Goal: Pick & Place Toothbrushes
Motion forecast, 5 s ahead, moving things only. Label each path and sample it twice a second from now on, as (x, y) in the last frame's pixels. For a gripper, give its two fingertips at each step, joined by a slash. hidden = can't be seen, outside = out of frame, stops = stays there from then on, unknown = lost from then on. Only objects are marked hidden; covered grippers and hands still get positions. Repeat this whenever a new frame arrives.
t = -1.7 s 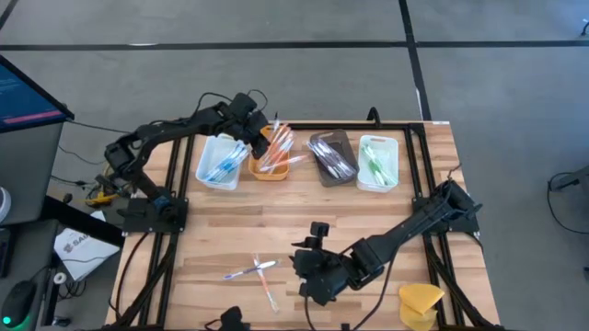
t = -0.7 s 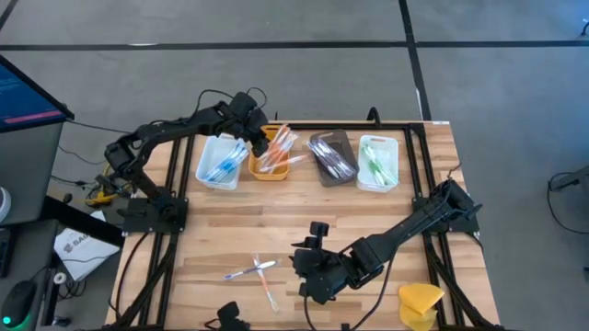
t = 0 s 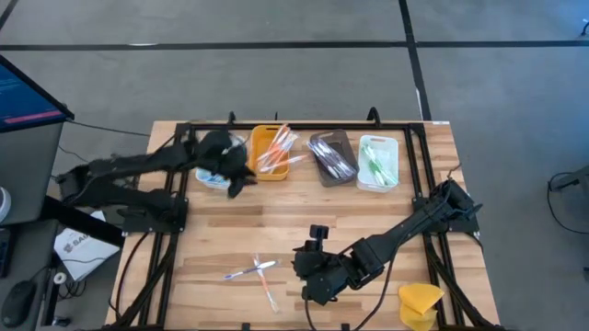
wrapped purple toothbrush: (251, 270) (251, 270) (251, 270) (251, 270) (251, 270) (251, 270) (251, 270) (254, 269) (255, 271) (254, 260) (286, 215)
robot's left gripper: (256, 175)/(257, 181) (249, 194)/(246, 202) (251, 195)/(249, 204) stops
robot's right gripper: (291, 260)/(293, 250) (275, 271)/(273, 262) (269, 265)/(266, 256) (272, 268)/(267, 256) (268, 266)/(263, 253) (270, 269)/(265, 257) (269, 272)/(264, 260) (271, 273)/(266, 262) (271, 268)/(270, 265) (270, 258)/(270, 258) (296, 225)/(296, 224)

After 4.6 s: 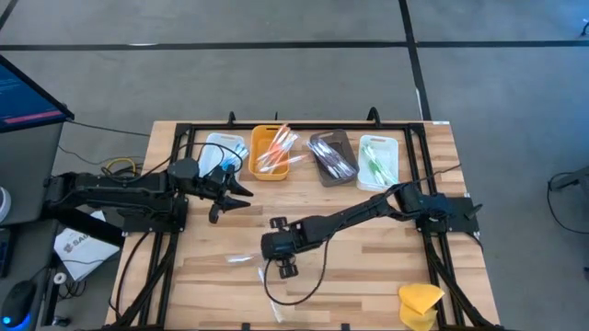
wrapped purple toothbrush: (254, 257) (294, 205) (323, 165) (327, 158) stops
robot's left gripper: (253, 196)/(251, 204) (253, 196)/(251, 205) (253, 196)/(251, 205) (253, 197)/(251, 206) (253, 197)/(251, 206) (253, 198)/(251, 206) (253, 197)/(251, 206) (253, 197)/(251, 206) (259, 203)/(257, 212) (260, 230)/(255, 240) (260, 230)/(255, 240)
robot's right gripper: (271, 254)/(271, 253) (309, 213)/(309, 212) (338, 171)/(339, 171) (347, 164)/(347, 164) (340, 163)/(340, 163) (338, 168)/(342, 163) (340, 170)/(348, 161) (342, 177)/(346, 173) (360, 204)/(361, 203) (372, 227)/(372, 227) (390, 201)/(390, 201)

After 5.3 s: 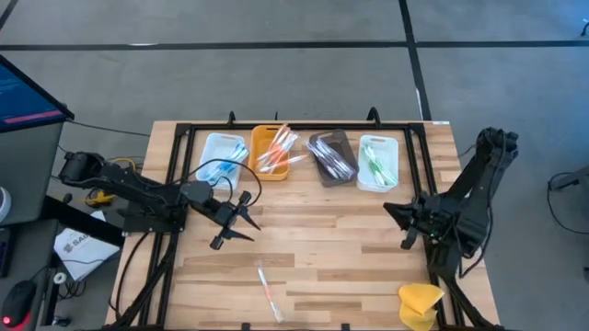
robot's right gripper: (385, 204)/(385, 204) (381, 212)/(381, 212) (378, 232)/(378, 232) (364, 242)/(364, 242) (360, 225)/(360, 225) (366, 209)/(366, 209) (372, 202)/(372, 202) stops

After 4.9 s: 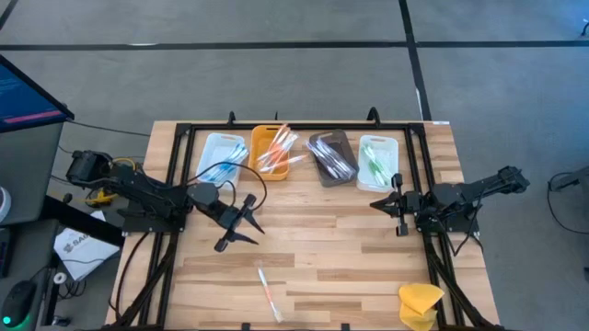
robot's left gripper: (265, 234)/(259, 244) (258, 250)/(245, 265) (265, 251)/(251, 265) (266, 268)/(251, 279) (267, 276)/(252, 288) (268, 274)/(254, 287) (268, 275)/(255, 290) (268, 279)/(255, 293) (270, 273)/(258, 287) stops

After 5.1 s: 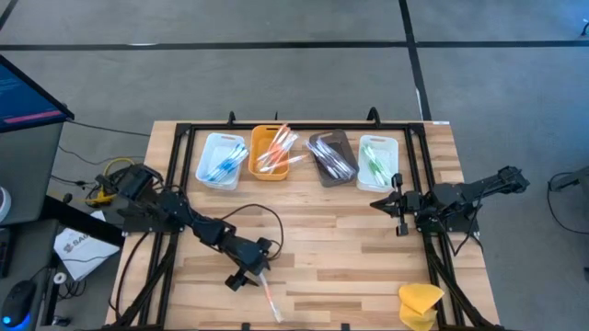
wrapped orange toothbrush: (270, 293) (270, 293) (270, 293) (270, 293) (273, 290) (275, 287) (276, 284) (279, 279) (285, 267) (289, 241) (290, 209)
robot's left gripper: (267, 271)/(256, 286) (269, 272)/(257, 286) (267, 271)/(256, 285) (267, 271)/(255, 284) (266, 270)/(261, 276) (262, 272)/(262, 273) (263, 272)/(262, 273) (268, 269)/(267, 270) (272, 261)/(272, 262) (275, 239)/(274, 240) (276, 210)/(275, 212)

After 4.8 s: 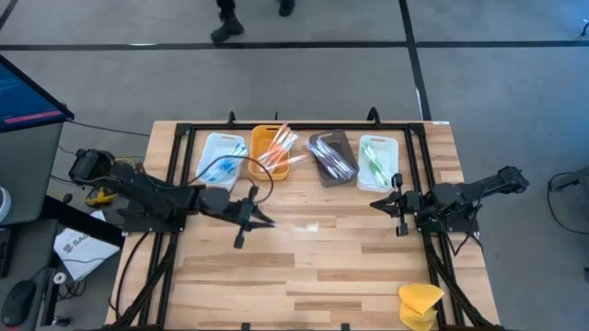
wrapped orange toothbrush: (290, 226) (291, 182) (289, 161) (287, 144) (285, 137) (282, 139) (279, 143) (276, 145) stops
robot's left gripper: (275, 225)/(275, 227) (276, 190)/(276, 191) (273, 163)/(274, 165) (277, 156)/(277, 157) (274, 150)/(274, 151) (273, 151)/(274, 152) (266, 156)/(267, 157) (265, 155)/(267, 156) (265, 155)/(267, 156) (264, 152)/(267, 155) (265, 148)/(268, 152)

